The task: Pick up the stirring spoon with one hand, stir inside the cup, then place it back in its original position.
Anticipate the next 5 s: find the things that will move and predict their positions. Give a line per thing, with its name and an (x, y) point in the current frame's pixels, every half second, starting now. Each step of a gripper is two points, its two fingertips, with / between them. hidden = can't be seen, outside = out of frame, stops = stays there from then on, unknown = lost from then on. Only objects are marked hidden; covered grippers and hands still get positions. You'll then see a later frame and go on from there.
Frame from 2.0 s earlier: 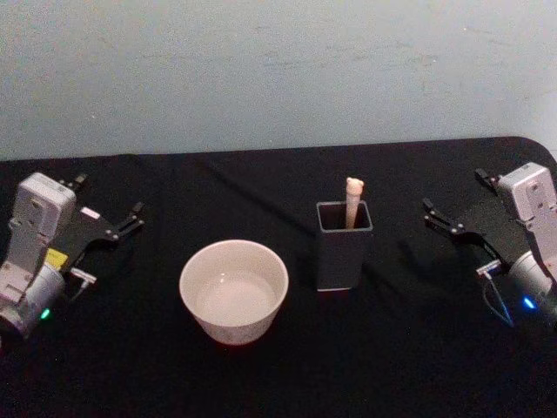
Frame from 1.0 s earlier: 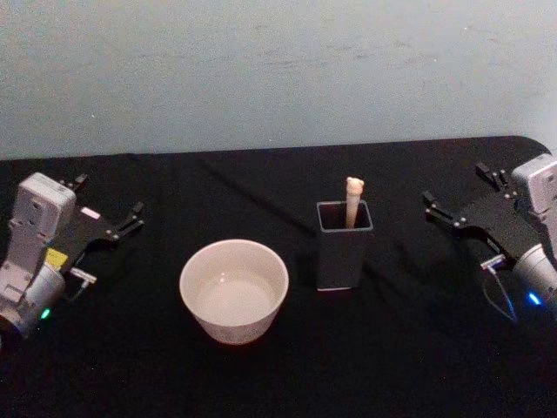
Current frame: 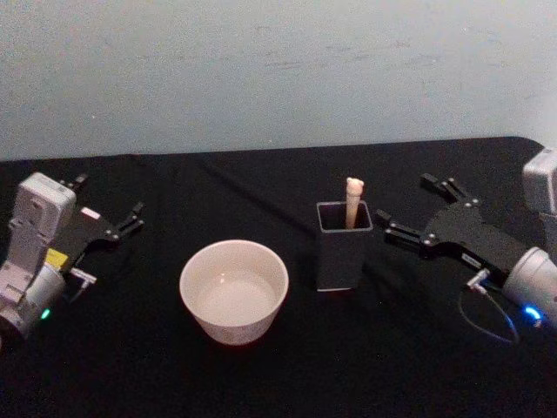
metal spoon with cream bear handle: (350, 226) (350, 226) (350, 226) (350, 226) (350, 226) (350, 226) (353, 225) (355, 224) (357, 214) (358, 201) (356, 180)
robot's right gripper: (381, 214)/(425, 180) (355, 208)/(396, 177) (345, 199)/(383, 171) (341, 199)/(379, 172) (341, 199)/(378, 172) (342, 197)/(377, 172) (351, 191)/(369, 178) (357, 188)/(365, 182) (356, 188)/(365, 182) (365, 169)/(374, 163) (368, 134)/(377, 129)

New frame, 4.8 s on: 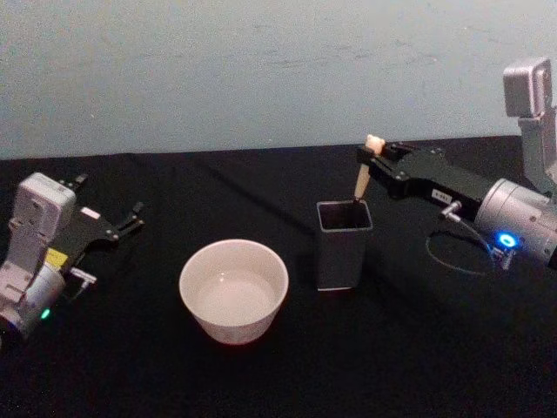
metal spoon with cream bear handle: (359, 193) (350, 160) (318, 162) (282, 203) (264, 238) (252, 261) (240, 272) (228, 268) (215, 263) (245, 239) (264, 262)
robot's right gripper: (366, 151)/(375, 145) (368, 108)/(377, 103) (335, 103)/(345, 98) (282, 156)/(291, 148) (263, 201)/(271, 192) (249, 226)/(256, 216) (227, 247)/(234, 236) (208, 255)/(215, 244) (202, 228)/(210, 218) (234, 203)/(242, 195) (261, 229)/(268, 219)

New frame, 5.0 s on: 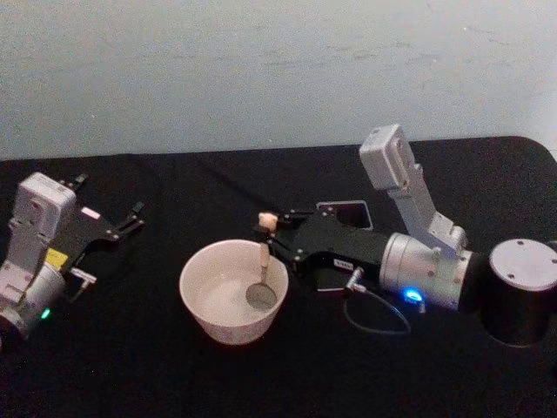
metal spoon with cream bear handle: (264, 262) (243, 283) (222, 273) (227, 250) (238, 256) (248, 270) (243, 276) (227, 276) (234, 272) (255, 265) (255, 274)
robot's right gripper: (261, 229)/(268, 219) (242, 256)/(249, 245) (215, 238)/(223, 227) (219, 217)/(227, 208) (243, 209)/(251, 200) (256, 236)/(263, 226) (242, 257)/(249, 246) (218, 252)/(225, 241) (228, 222)/(236, 213) (256, 221)/(264, 211) (257, 242)/(264, 232)

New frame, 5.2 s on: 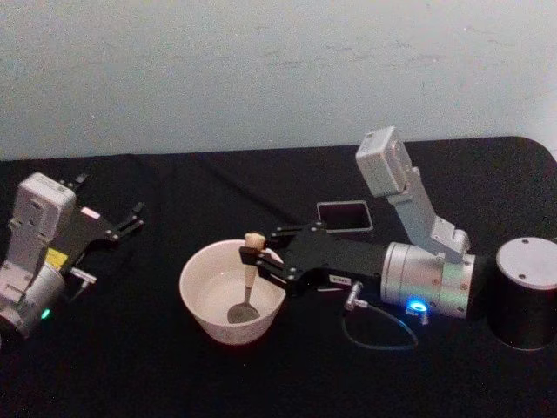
metal spoon with cream bear handle: (249, 282) (226, 271) (235, 246) (243, 253) (250, 259) (256, 247) (261, 223) (280, 185) (312, 158) (340, 161) (365, 171)
robot's right gripper: (247, 250)/(254, 239) (222, 238)/(229, 228) (229, 213)/(237, 204) (253, 220)/(260, 211) (250, 227)/(258, 217) (250, 224)/(257, 214) (259, 186)/(268, 178) (286, 142)/(295, 135) (323, 112)/(333, 106) (367, 102)/(376, 97) (378, 128)/(386, 122)

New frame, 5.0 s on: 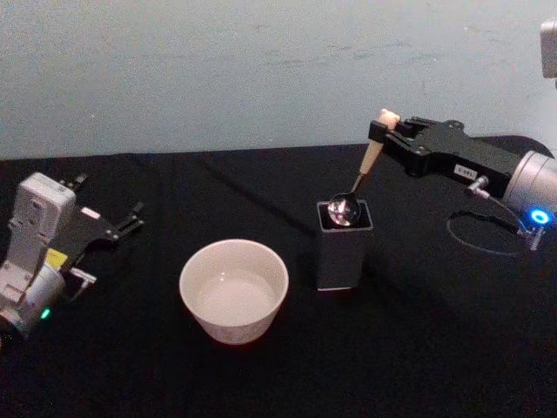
metal spoon with cream bear handle: (365, 171) (361, 189) (358, 207) (357, 223) (356, 228) (356, 229) (355, 229) (357, 225) stops
robot's right gripper: (378, 128)/(386, 122) (372, 147)/(380, 141) (364, 170)/(372, 165) (361, 186)/(370, 180) (359, 195)/(367, 189) (359, 194)/(368, 188) (355, 196)/(370, 185) (346, 202)/(378, 179) (357, 159)/(402, 135) (393, 140)/(448, 121) (395, 197)/(445, 176)

